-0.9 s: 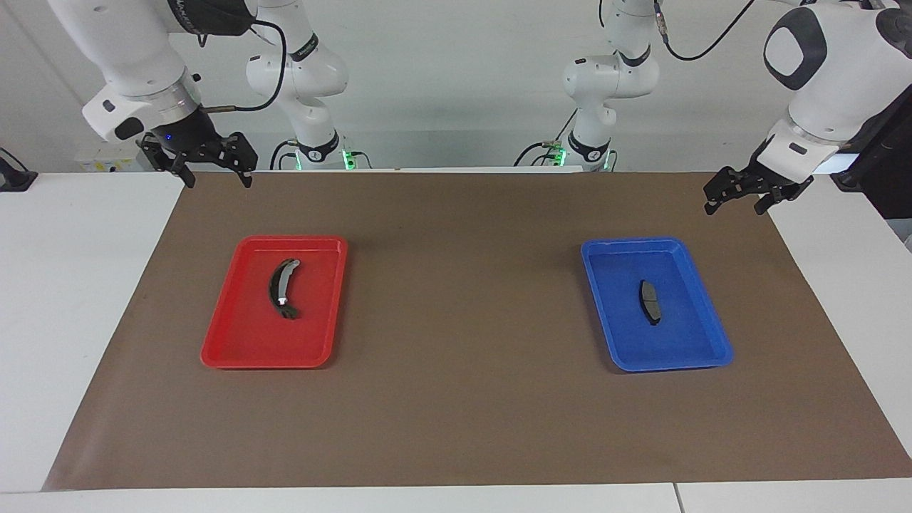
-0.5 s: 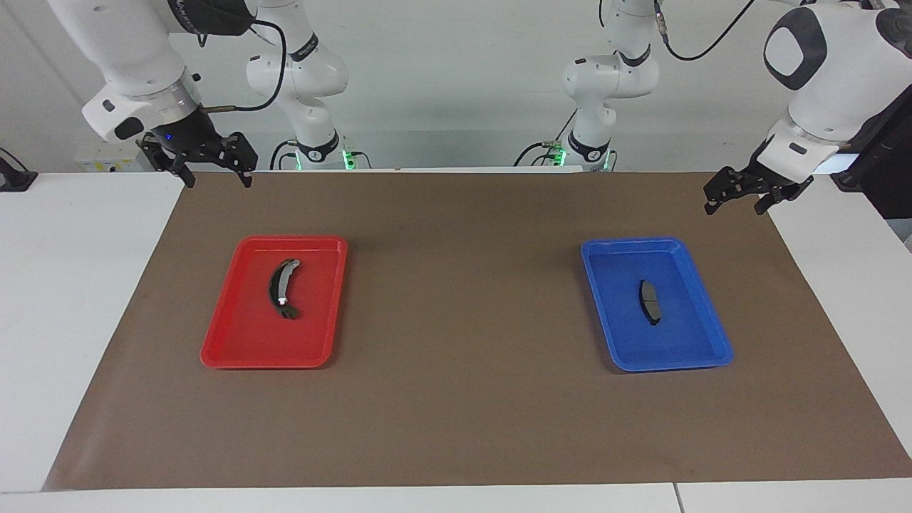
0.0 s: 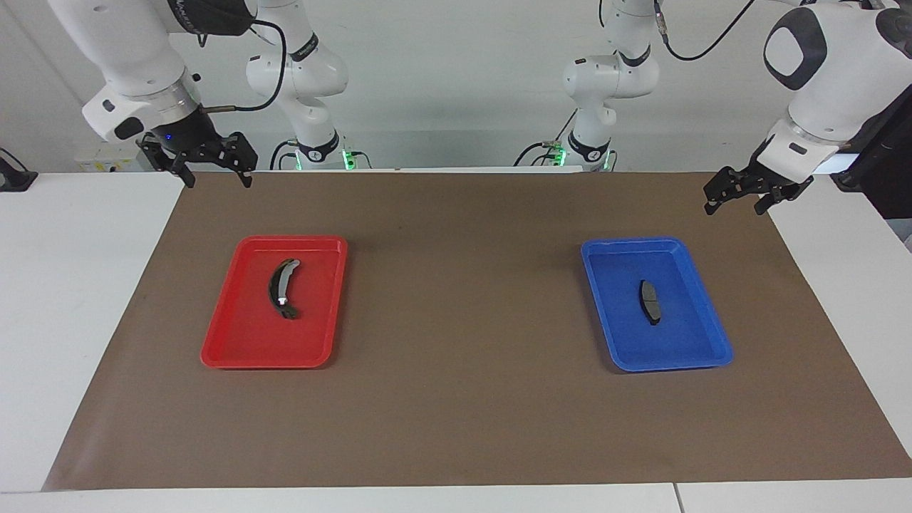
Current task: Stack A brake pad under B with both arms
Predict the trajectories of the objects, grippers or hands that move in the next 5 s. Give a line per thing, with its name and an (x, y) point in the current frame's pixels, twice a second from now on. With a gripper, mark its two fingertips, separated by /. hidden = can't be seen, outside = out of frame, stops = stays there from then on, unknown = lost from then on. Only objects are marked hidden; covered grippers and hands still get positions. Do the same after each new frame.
flat dark brake pad: (650, 301) (650, 301) (650, 301) (650, 301) (650, 301) (650, 299) (596, 292) (508, 295) (481, 300) stops
robot's left gripper: (715, 209)/(762, 207) (715, 209)/(762, 207) (699, 227)/(746, 226) (645, 274)/(684, 275) (634, 295)/(669, 295) (646, 296)/(662, 296) (591, 286)/(608, 286) (495, 287)/(512, 287) (465, 297)/(492, 297) (554, 267)/(595, 264) (671, 235)/(714, 232)
robot's right gripper: (192, 183)/(245, 183) (192, 183)/(245, 183) (192, 183)/(245, 183) (192, 183)/(245, 183) (195, 188)/(247, 188) (220, 226)/(267, 226) (255, 278)/(297, 276) (261, 290)/(301, 286) (262, 288)/(300, 284) (266, 291)/(300, 287) (275, 291)/(292, 289)

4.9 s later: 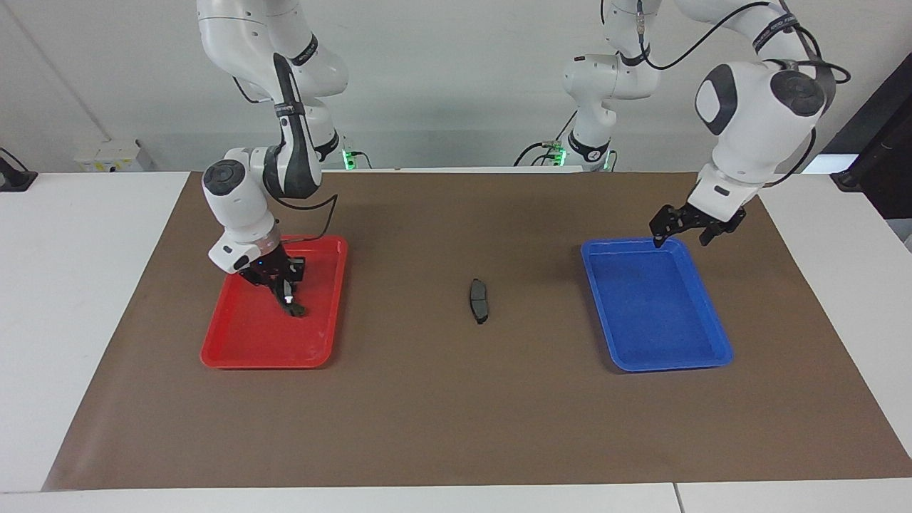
curved dark brake shoe: (285, 288) (285, 283) (362, 278) (425, 286) (471, 292) stops
robot's left gripper: (658, 246)/(701, 243) (701, 203)/(748, 201) stops
robot's right gripper: (275, 292)/(293, 290) (272, 286)/(291, 284) (346, 279)/(365, 276) (426, 277)/(444, 277) (457, 292)/(474, 292) (459, 296)/(476, 296) (459, 296)/(477, 296) (459, 297)/(478, 297) (446, 295)/(484, 295) (333, 282)/(379, 283) (250, 240)/(297, 245)

